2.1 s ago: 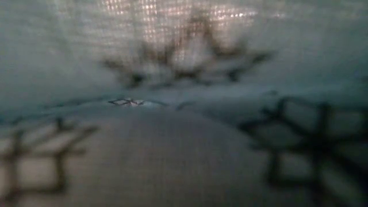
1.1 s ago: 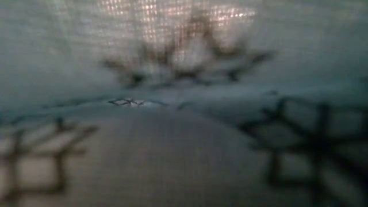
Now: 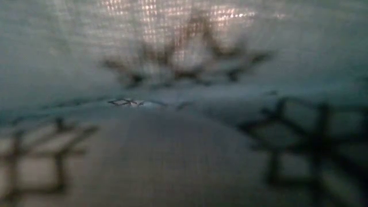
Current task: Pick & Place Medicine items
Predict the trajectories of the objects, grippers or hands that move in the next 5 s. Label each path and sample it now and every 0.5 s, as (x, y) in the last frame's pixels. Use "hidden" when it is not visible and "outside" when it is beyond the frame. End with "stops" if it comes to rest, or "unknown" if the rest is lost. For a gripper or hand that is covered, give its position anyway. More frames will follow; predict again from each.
snowflake-patterned cloth: (184, 103) (184, 103) (184, 103) (184, 103) (184, 103) (184, 103) (184, 103) (184, 103) (184, 102) (182, 97) (178, 91)

